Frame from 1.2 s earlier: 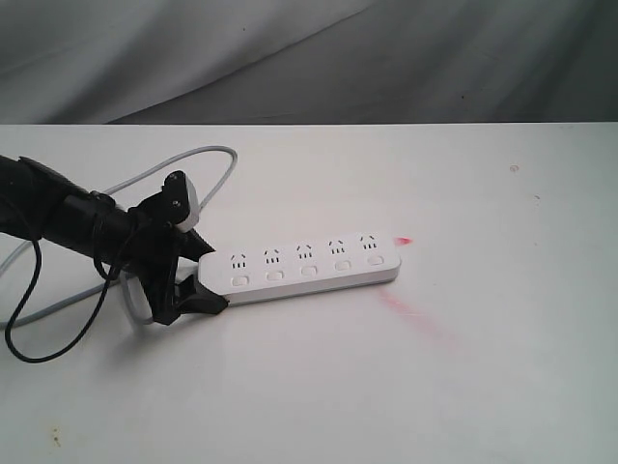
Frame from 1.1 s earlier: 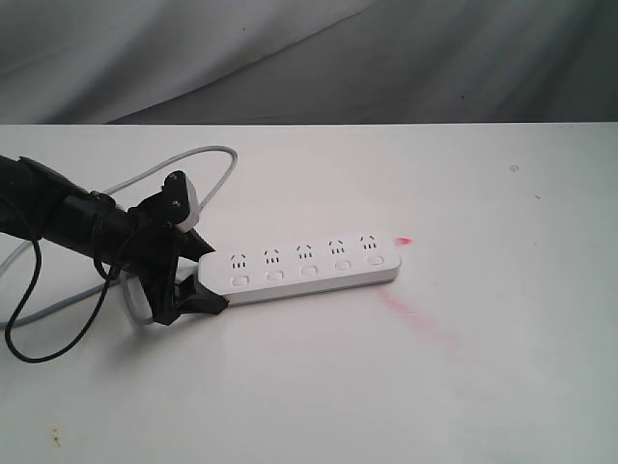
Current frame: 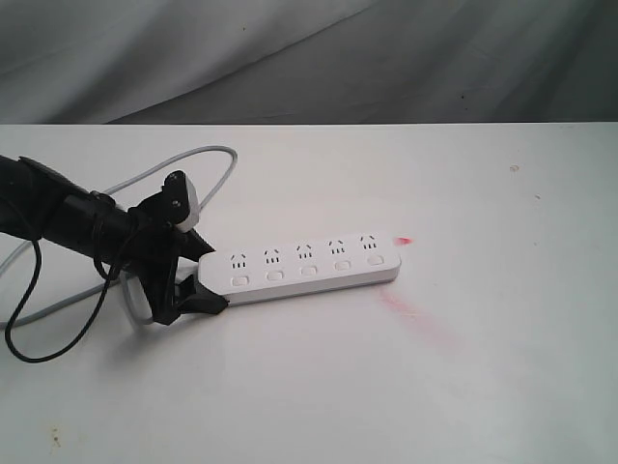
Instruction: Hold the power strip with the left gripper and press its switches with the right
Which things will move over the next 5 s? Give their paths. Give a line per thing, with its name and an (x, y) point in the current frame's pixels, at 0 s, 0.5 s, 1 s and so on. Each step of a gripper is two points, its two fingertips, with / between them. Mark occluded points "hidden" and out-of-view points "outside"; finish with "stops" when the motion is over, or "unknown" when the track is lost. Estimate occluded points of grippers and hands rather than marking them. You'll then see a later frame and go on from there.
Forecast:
white power strip: (300, 270) (300, 270) (300, 270) (300, 270) (295, 258) (294, 253) (296, 258) (299, 264) stops
robot's left gripper: (216, 262)/(224, 307) (216, 262)/(224, 307) (216, 262)/(224, 307) (216, 262)/(224, 307) (206, 252)/(226, 288) (218, 265)/(224, 324) (169, 80)/(205, 160) outside outside outside outside

